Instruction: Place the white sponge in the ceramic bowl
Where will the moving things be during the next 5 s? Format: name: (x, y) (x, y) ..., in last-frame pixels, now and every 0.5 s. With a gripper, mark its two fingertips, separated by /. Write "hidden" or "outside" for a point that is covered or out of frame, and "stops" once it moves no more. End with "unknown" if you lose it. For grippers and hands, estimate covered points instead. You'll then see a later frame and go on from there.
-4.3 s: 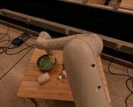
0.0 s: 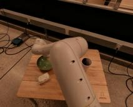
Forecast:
robot's right gripper: (55, 54)/(53, 63) (51, 54)/(50, 62) (51, 54)/(50, 63) (53, 57)/(53, 67) (52, 63)/(53, 73) (53, 67)/(53, 77) (50, 72)/(51, 83) (47, 76)/(48, 87) (41, 74)/(43, 85) (41, 69)/(42, 74) (40, 67)/(42, 75)

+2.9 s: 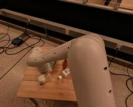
robot's right gripper: (51, 71)/(51, 82) (48, 76)/(49, 87) (41, 75)/(43, 85) (42, 71)/(42, 77) (40, 66)/(42, 74) (38, 69)/(41, 76) (39, 71)/(43, 78) (40, 73)/(44, 79) (40, 74)/(44, 80) (39, 73)/(43, 79) (39, 73)/(43, 80)

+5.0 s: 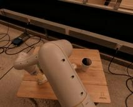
robot's right gripper: (39, 73)/(43, 80) (40, 73)/(44, 80) (39, 72)/(44, 79) (40, 74)/(42, 77) (41, 75)/(42, 76) (38, 72)/(43, 79) (39, 71)/(45, 80) (44, 73)/(50, 83) (45, 76)/(50, 83) (46, 78)/(48, 80) (46, 78)/(46, 79)

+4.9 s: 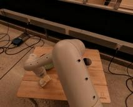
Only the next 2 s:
white sponge: (45, 81) (40, 77) (38, 73) hidden hidden
robot's right gripper: (47, 79)/(47, 79) (42, 75)/(42, 76) (40, 71)/(41, 72) (43, 65)/(43, 65) (46, 60)/(46, 61)

